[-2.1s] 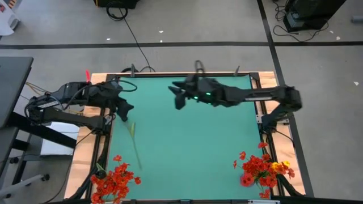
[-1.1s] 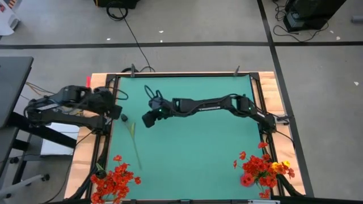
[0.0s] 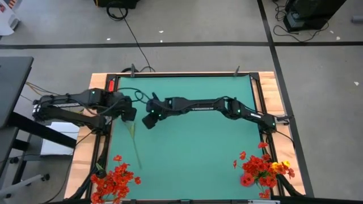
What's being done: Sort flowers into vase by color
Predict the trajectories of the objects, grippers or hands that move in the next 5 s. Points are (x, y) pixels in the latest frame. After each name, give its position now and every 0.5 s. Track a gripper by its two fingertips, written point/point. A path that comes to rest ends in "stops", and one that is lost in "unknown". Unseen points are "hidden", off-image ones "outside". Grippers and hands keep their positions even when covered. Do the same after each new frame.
black tulip with green stem: (132, 138) (132, 138) (132, 138) (134, 136) (139, 129) (147, 109) (148, 107) (149, 107) (148, 103) (145, 101) (139, 101)
robot's left gripper: (118, 114)/(129, 116) (127, 128)/(138, 129) (129, 134)/(137, 133) (132, 134)/(135, 134) (144, 127)/(144, 127) (148, 108)/(148, 108) (151, 110)/(151, 111) (151, 111)/(151, 112) (152, 111)/(152, 117) (152, 112)/(152, 112) (145, 110)/(145, 110)
robot's right gripper: (148, 119)/(152, 116) (162, 95)/(166, 91) (170, 75)/(175, 72) (179, 71)/(183, 68) (177, 82)/(180, 78) (158, 101)/(160, 97) (149, 102)/(150, 97) (147, 101)/(148, 101) (147, 101)/(147, 101) (148, 102)/(149, 100) (179, 94)/(181, 88)

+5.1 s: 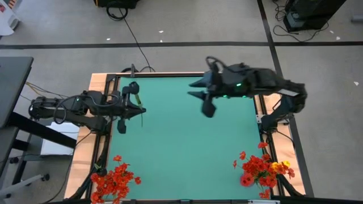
black tulip with green stem: (138, 101) (138, 95) (138, 92) (138, 92) (136, 96) (114, 106) (80, 121) (82, 132) (91, 134) (96, 134) (97, 135)
robot's left gripper: (146, 110)/(146, 111) (147, 102)/(147, 102) (147, 98)/(147, 98) (147, 98)/(147, 98) (146, 104)/(146, 104) (136, 113)/(136, 113) (98, 135)/(98, 135) (91, 143)/(91, 143) (97, 144)/(97, 144) (104, 146)/(104, 146) (105, 147)/(104, 147)
robot's right gripper: (186, 94)/(188, 87) (225, 91)/(226, 85) (233, 103)/(233, 97) (233, 103)/(232, 97) (233, 103)/(232, 98) (233, 103)/(232, 98) (233, 103)/(232, 97) (232, 103)/(231, 98) (228, 104)/(228, 99) (225, 106)/(225, 100) (223, 107)/(223, 101)

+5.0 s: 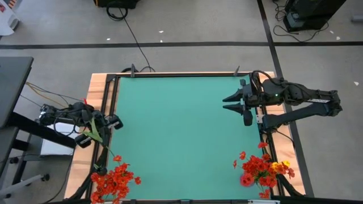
black tulip with green stem: (97, 135) (97, 135) (95, 136) (94, 137) (99, 141) (105, 149) (108, 157) (110, 161) (111, 163) (105, 163) (97, 158)
robot's left gripper: (105, 147)/(104, 147) (104, 147)/(104, 147) (104, 147)/(103, 147) (94, 149)/(93, 149) (107, 150)/(107, 150) (110, 162)/(110, 162) (114, 168)/(114, 168) (113, 171)/(112, 171) (114, 174)/(107, 177) (109, 175)/(109, 176) (98, 170)/(98, 170)

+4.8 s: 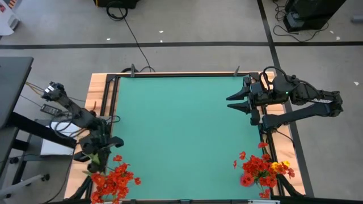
black tulip with green stem: (98, 159) (96, 155) (103, 155) (108, 157) (107, 158) (105, 160) (103, 161) (108, 162) (112, 161) (111, 162) (109, 164)
robot's left gripper: (101, 172)/(101, 172) (96, 167)/(96, 167) (109, 166)/(108, 166) (113, 168)/(113, 169) (115, 169)/(110, 171) (109, 172)/(102, 174) (102, 170)/(98, 172) (114, 171)/(109, 173) (119, 166)/(104, 174) (116, 168)/(99, 175) (117, 168)/(103, 174)

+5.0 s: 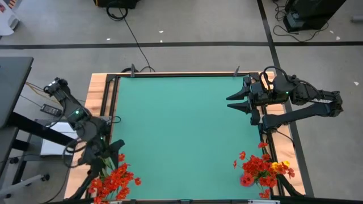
robot's left gripper: (117, 168)/(103, 174) (129, 151)/(121, 155) (135, 133)/(131, 137) (150, 122)/(146, 132) (150, 104)/(149, 113) (139, 113)/(138, 118) (142, 123)/(141, 124) (142, 124)/(142, 125) (141, 123)/(141, 125) (144, 120)/(144, 120) (144, 120)/(144, 120)

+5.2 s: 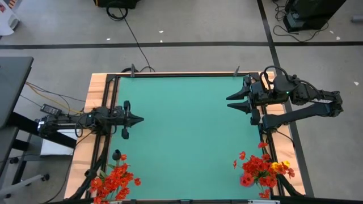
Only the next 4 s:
robot's right gripper: (228, 106)/(226, 100) (237, 104)/(236, 97) (240, 119)/(237, 114) (231, 124)/(229, 119) (227, 122)/(226, 117) stops

